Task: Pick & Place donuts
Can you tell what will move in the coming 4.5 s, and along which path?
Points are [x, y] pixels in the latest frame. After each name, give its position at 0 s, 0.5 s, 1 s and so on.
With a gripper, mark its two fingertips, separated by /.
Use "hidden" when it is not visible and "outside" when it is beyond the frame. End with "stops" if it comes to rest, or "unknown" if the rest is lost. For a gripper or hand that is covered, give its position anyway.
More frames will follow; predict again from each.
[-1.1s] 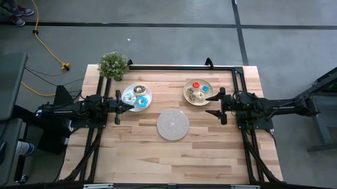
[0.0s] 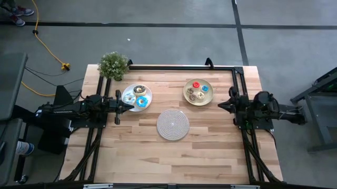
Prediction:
robot's right gripper: [217, 105]/[217, 105] [218, 108]/[218, 108] [215, 111]/[215, 111] [212, 111]/[212, 111] [211, 109]/[211, 109] [211, 107]/[211, 107] stops

